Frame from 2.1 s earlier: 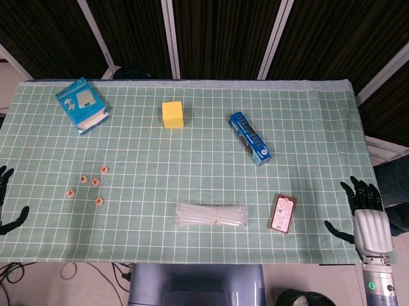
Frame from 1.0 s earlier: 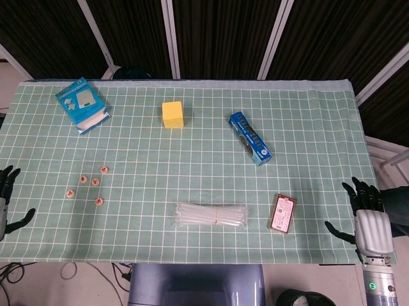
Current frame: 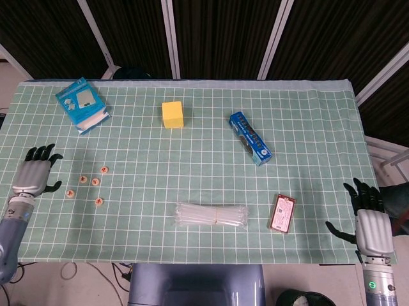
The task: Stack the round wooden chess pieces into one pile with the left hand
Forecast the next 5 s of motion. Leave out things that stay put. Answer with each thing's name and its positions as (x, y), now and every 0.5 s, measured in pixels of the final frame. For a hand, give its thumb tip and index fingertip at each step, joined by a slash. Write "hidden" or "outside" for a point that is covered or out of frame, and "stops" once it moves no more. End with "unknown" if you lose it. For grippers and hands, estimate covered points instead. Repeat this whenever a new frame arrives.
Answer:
round wooden chess piece: (83, 179) (83, 179) (83, 179) (83, 179) (85, 179) (89, 178) (94, 180) stops
left robot hand: (60, 182)/(63, 157) (75, 184)/(77, 170) (81, 183)/(83, 172) (83, 183)/(84, 175) (85, 183)/(86, 175) (88, 183)/(90, 174) (93, 184)/(95, 176) (94, 185)/(96, 177) (93, 185)/(96, 176) (93, 183)/(97, 172) (97, 178)/(100, 162)

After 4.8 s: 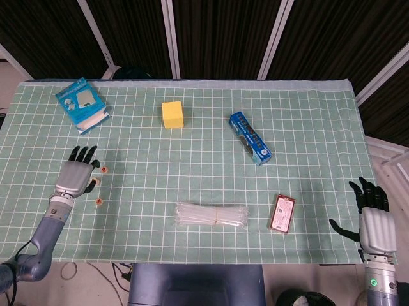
left robot hand: (95, 180)/(98, 167) (100, 173)/(104, 156) (104, 173)/(105, 158) (104, 174)/(106, 160) (104, 175)/(107, 163) (105, 174)/(107, 164) (105, 174)/(107, 165) (104, 175)/(107, 165) (105, 175)/(107, 166) (106, 174)/(108, 166) (101, 176)/(103, 167)

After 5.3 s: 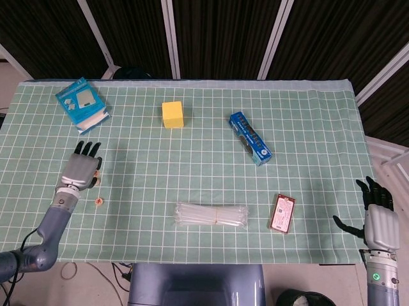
left robot hand: (95, 178)/(98, 169) (89, 184)/(92, 175) (91, 185)/(95, 177) (91, 184)/(95, 176) (93, 184)/(96, 176) (93, 184)/(96, 174) (92, 194)/(97, 181) (93, 203)/(99, 187) (95, 204)/(102, 188) (96, 204)/(102, 189) (97, 206)/(101, 194)

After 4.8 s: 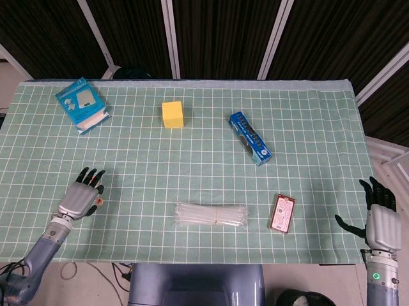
round wooden chess piece: (99, 201) (99, 201) (99, 201) (99, 201) (99, 200) (94, 193) (84, 182) (87, 179) (90, 179) stops
left robot hand: (96, 206)/(100, 194) (97, 206)/(102, 195) (97, 205)/(101, 196) (97, 205)/(101, 196) (97, 204)/(101, 196) (93, 197)/(96, 188) (83, 187)/(85, 178) (85, 183)/(87, 174) (88, 184)/(90, 175) stops

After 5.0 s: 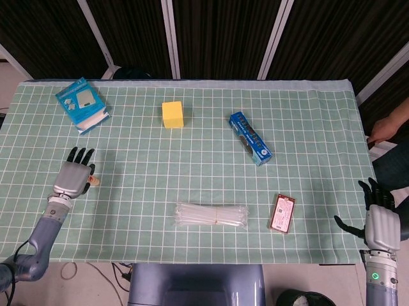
round wooden chess piece: hidden hidden hidden hidden (70, 194) (70, 194) (70, 194) (70, 194) (69, 193) (76, 179) (90, 175)
left robot hand: (89, 183)/(91, 175) (89, 183)/(91, 175) (90, 183)/(93, 174) (87, 185)/(90, 174) (65, 193)/(67, 180) (68, 198)/(70, 186) (70, 199)/(72, 189) (70, 198)/(72, 190) (69, 198)/(71, 189) (77, 184)/(79, 175) (91, 180)/(93, 172)

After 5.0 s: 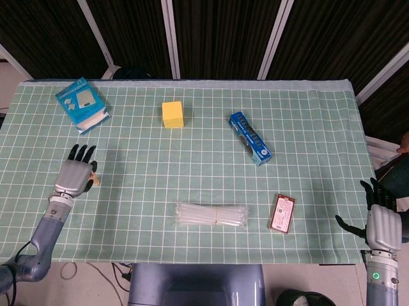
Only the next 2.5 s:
left robot hand: (92, 180)/(94, 171) (91, 181)/(93, 173) (90, 182)/(93, 174) (90, 182)/(93, 173) (85, 183)/(89, 166) (61, 188)/(62, 154)

